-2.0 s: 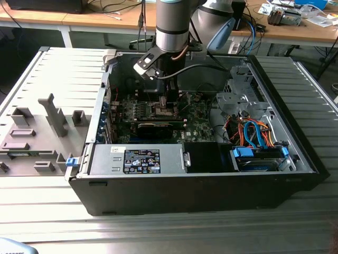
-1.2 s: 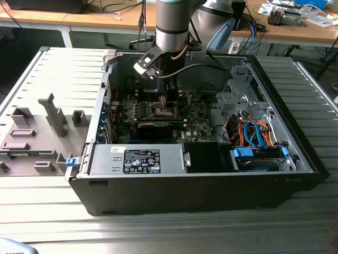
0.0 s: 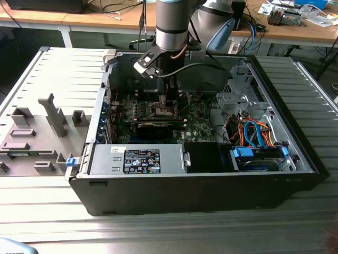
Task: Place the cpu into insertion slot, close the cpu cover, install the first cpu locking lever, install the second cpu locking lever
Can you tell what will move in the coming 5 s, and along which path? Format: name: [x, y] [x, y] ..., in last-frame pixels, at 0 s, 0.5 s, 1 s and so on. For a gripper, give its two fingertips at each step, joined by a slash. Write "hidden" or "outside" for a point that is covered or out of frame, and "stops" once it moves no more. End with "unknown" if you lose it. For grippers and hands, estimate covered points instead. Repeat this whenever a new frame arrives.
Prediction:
silver CPU chip: [168, 100] [167, 100] [167, 100] [166, 101] [166, 102] [165, 104] [165, 106] stops
gripper: [169, 107]/[167, 97] [169, 106]/[167, 97] [169, 106]/[167, 96] [167, 107]/[166, 97] [167, 110]/[165, 100] [166, 112]/[164, 102] [165, 115]/[164, 105] stops

